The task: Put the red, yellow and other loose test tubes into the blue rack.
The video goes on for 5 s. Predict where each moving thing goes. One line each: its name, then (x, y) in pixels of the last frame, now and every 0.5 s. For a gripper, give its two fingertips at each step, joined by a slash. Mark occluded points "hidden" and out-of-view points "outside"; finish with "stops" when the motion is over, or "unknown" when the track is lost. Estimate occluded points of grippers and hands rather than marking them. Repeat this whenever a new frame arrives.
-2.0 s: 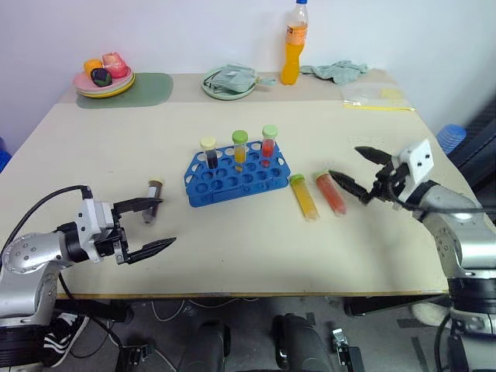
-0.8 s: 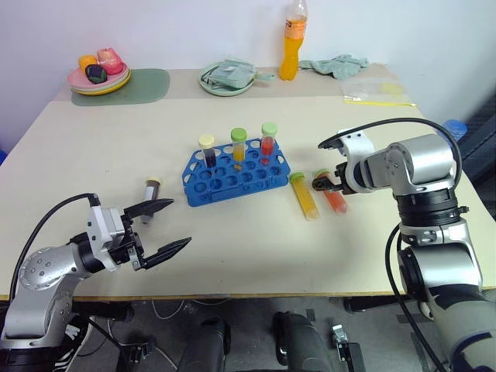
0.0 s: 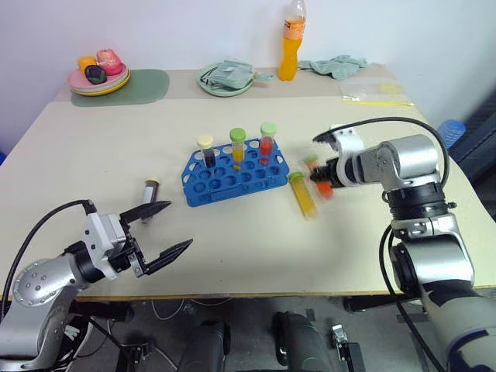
red test tube with pale green cap: (319, 177) (288, 122) (262, 144) (261, 147) (263, 147) (265, 148) (269, 159) stops
left gripper: (172, 202)/(194, 239) (168, 186)/(189, 222) (166, 187)/(184, 224) (162, 186)/(182, 223) (162, 183)/(183, 220) (161, 180)/(183, 217) (161, 179)/(184, 215) (159, 175)/(182, 210) (162, 176)/(186, 210) (164, 178)/(188, 213) (165, 176)/(190, 210)
right gripper: (310, 177)/(321, 170) (276, 119)/(297, 118) (251, 140)/(270, 137) (249, 143)/(267, 139) (253, 143)/(270, 140) (256, 144)/(273, 140) (254, 155)/(280, 138) (281, 169)/(308, 151) (284, 176)/(311, 162) (286, 184)/(307, 172) (285, 186)/(302, 175)

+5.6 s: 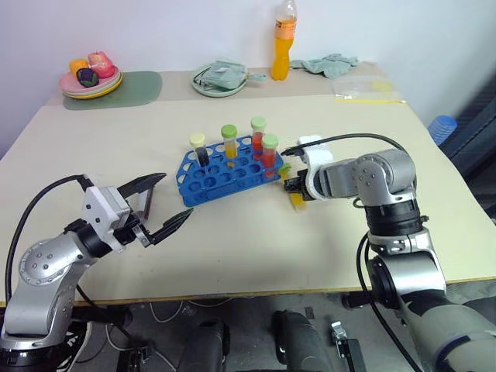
yellow test tube with green cap: (293, 188) (295, 149) (246, 123) (216, 137) (230, 147) (236, 152) (237, 159) (240, 165) stops
left gripper: (167, 174)/(194, 208) (171, 163)/(196, 199) (174, 158)/(198, 194) (173, 160)/(196, 196) (174, 162)/(197, 198) (174, 163)/(196, 199) (167, 167)/(190, 202) (155, 175)/(175, 202) (151, 181)/(161, 195) (149, 185)/(153, 190) (146, 189)/(150, 195)
right gripper: (284, 188)/(296, 180) (285, 149)/(302, 145) (235, 123)/(255, 118) (205, 136)/(223, 130) (221, 146)/(237, 141) (227, 151)/(243, 146) (234, 173)/(253, 159) (250, 202)/(272, 173) (260, 203)/(277, 167) (268, 208)/(282, 168) (269, 208)/(283, 170)

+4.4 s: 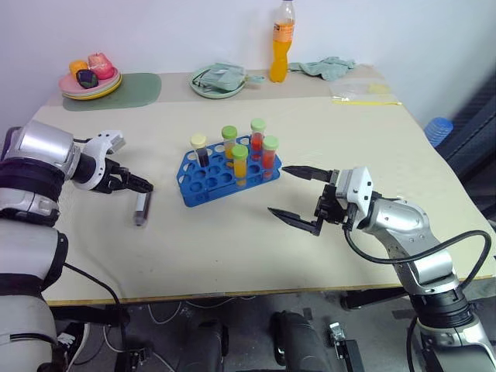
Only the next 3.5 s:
red test tube with pale green cap: (269, 157) (269, 157) (269, 157) (277, 158) (280, 158) (280, 158) (279, 158) (274, 157)
yellow test tube with green cap: (240, 165) (240, 165) (240, 165) (248, 165) (251, 165) (251, 165) (251, 166) (246, 166)
dark test tube with cream cap: (143, 204) (142, 200) (131, 183) (177, 149) (208, 146) (220, 161) (221, 169) (215, 174)
left gripper: (150, 184)/(153, 189) (147, 188)/(151, 194) (136, 179)/(139, 185) (175, 143)/(187, 150) (202, 140)/(217, 147) (214, 157)/(228, 163) (204, 162)/(224, 173) (180, 158)/(209, 175)
right gripper: (267, 208)/(281, 168) (269, 208)/(283, 169) (270, 212)/(285, 174) (271, 210)/(286, 175) (276, 204)/(291, 171) (282, 199)/(300, 167) (284, 199)/(303, 166) (287, 202)/(305, 170)

